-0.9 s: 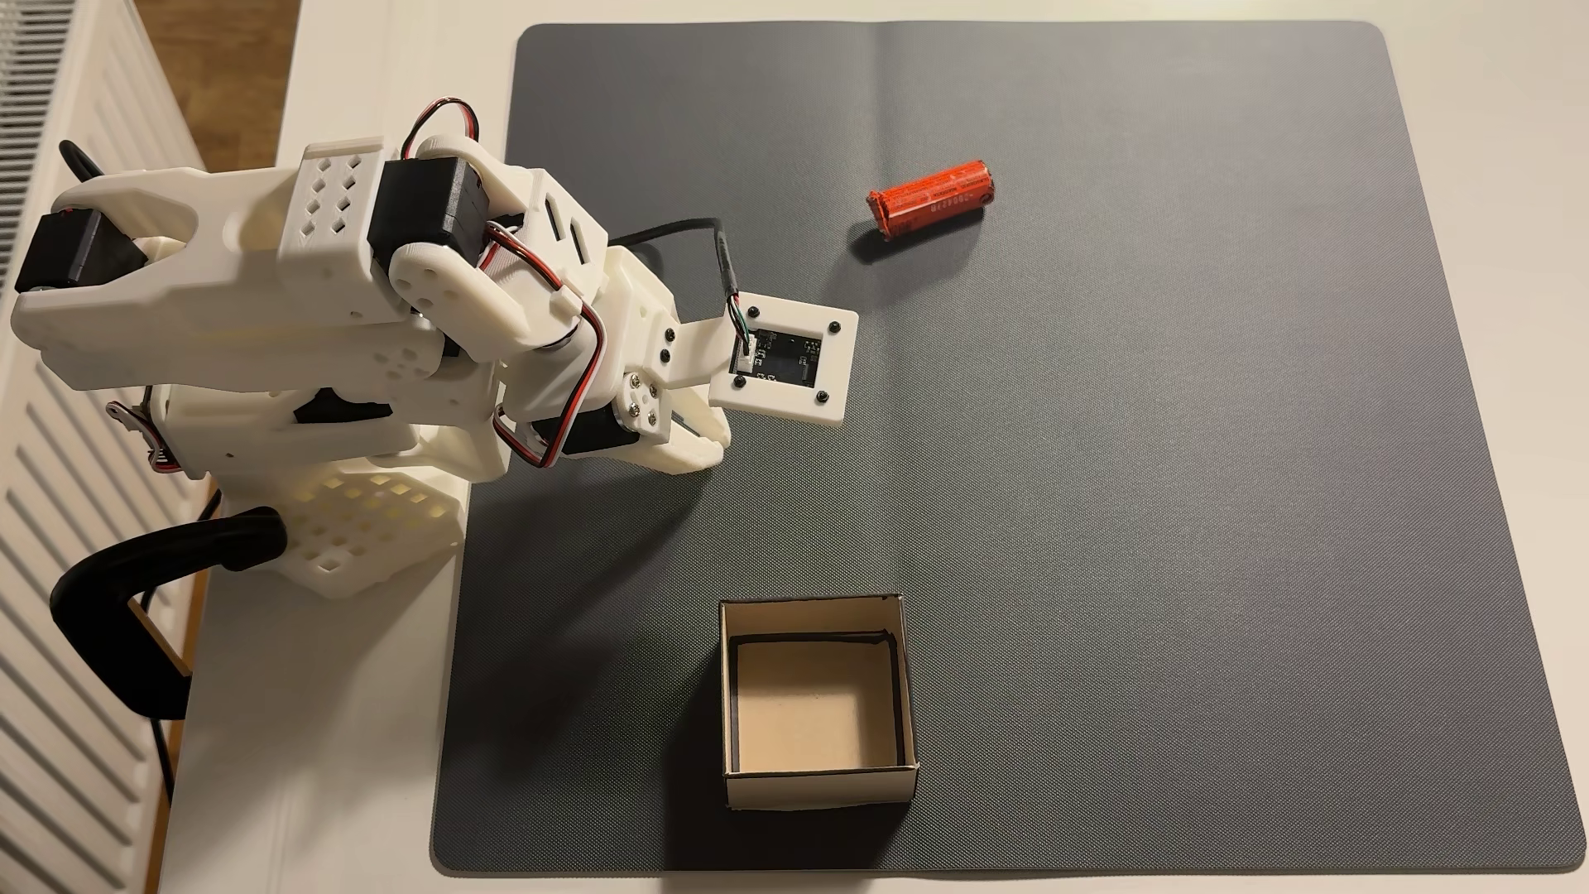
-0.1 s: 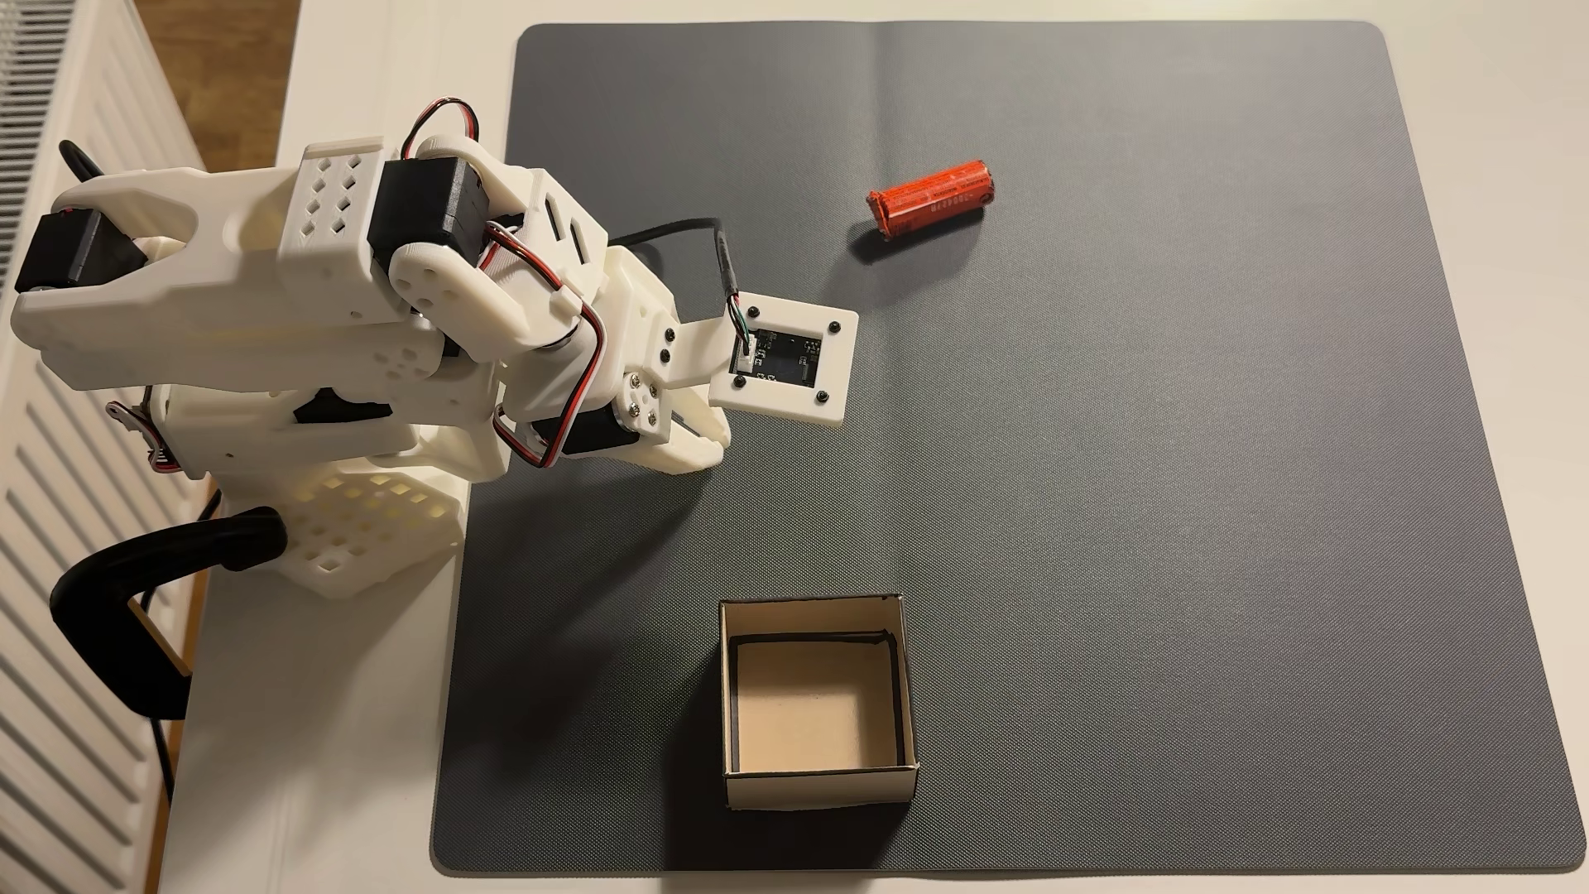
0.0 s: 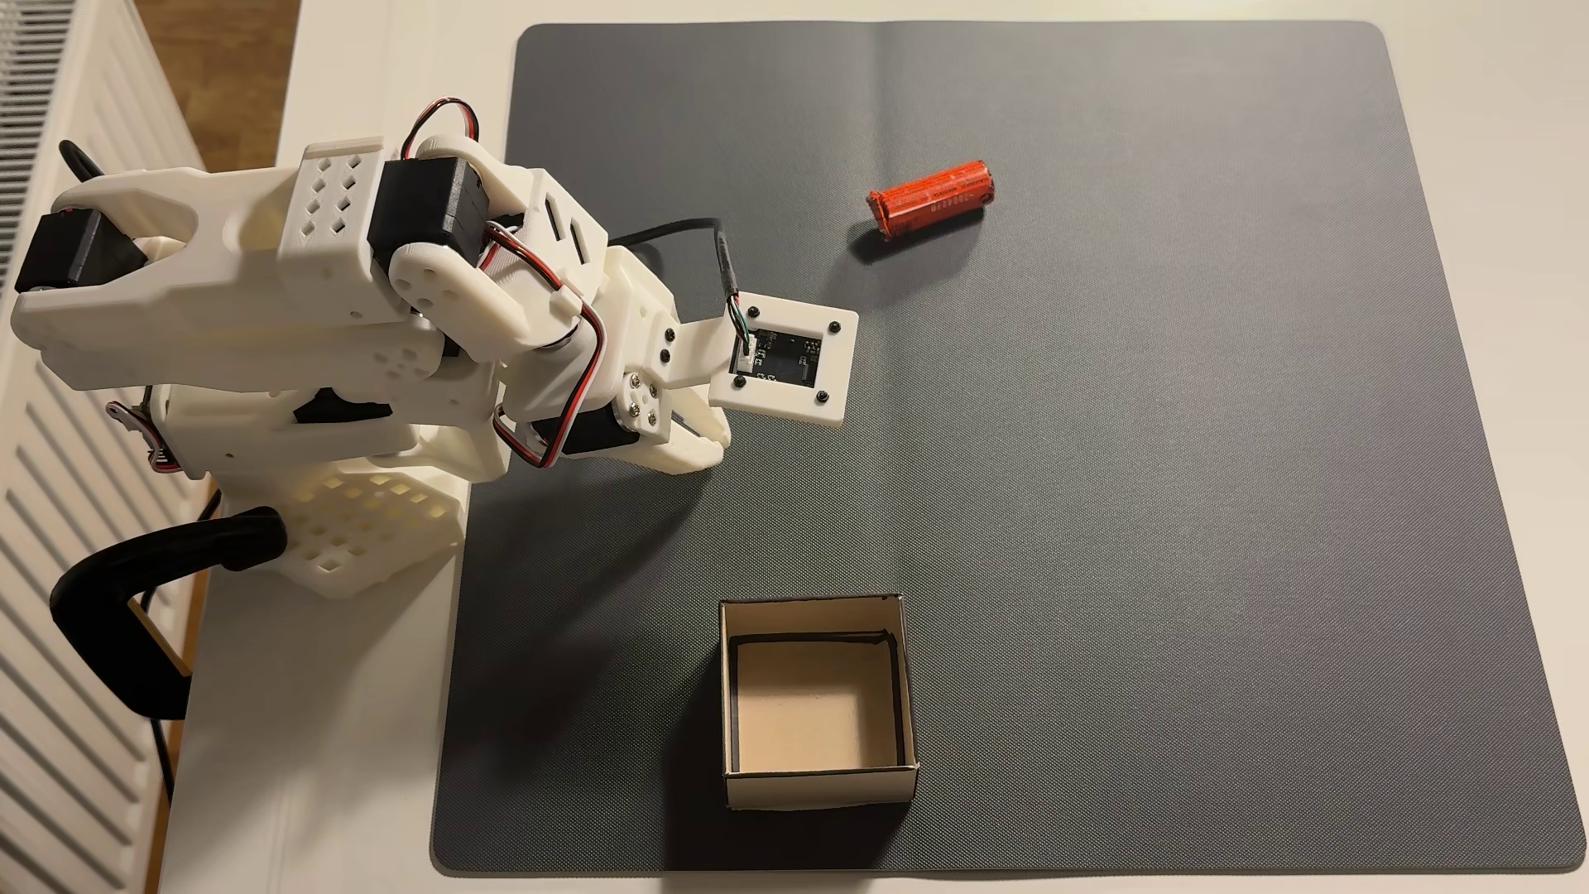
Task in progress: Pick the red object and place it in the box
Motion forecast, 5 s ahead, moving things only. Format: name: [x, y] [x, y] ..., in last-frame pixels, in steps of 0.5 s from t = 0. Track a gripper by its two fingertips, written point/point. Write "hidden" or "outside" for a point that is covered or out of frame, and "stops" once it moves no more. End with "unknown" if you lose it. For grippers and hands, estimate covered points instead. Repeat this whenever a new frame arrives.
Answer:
red cylindrical battery: [931, 199] [931, 199] [931, 199] [931, 199] [931, 199] [931, 199] [931, 199] [931, 199] [938, 201] [951, 164] [963, 273]
gripper: [758, 474]/[755, 473] [758, 474]/[755, 473] [864, 360]/[862, 361] [918, 179]/[917, 180] [887, 186]/[883, 188] [966, 176]/[934, 191] [998, 177]/[957, 197] [990, 178]/[950, 198] [993, 199]/[962, 214] [1009, 166]/[988, 179] [1026, 288]/[1005, 304]

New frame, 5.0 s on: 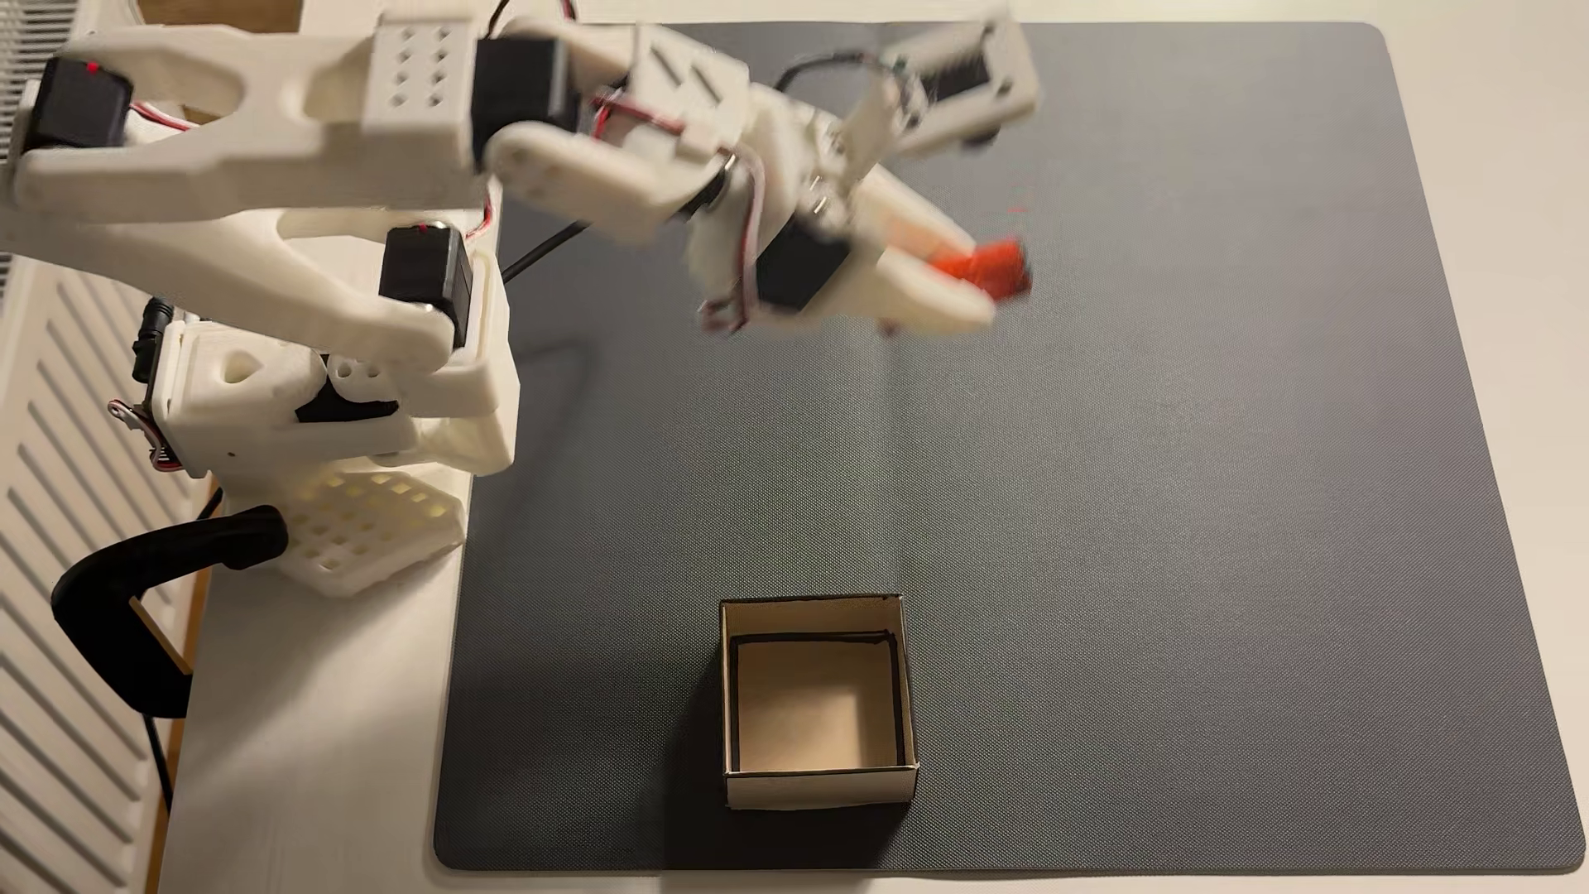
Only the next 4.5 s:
red cylindrical battery: [963, 273] [848, 483] [789, 624] [813, 665] [837, 705] stops
gripper: [1026, 288]/[1005, 304] [880, 524]/[862, 533] [822, 649]/[805, 654] [827, 646]/[805, 652] [866, 577]/[829, 586] [884, 415]/[884, 415] [860, 396]/[860, 396] [777, 472]/[776, 472] [753, 479]/[753, 479] [753, 479]/[753, 479]

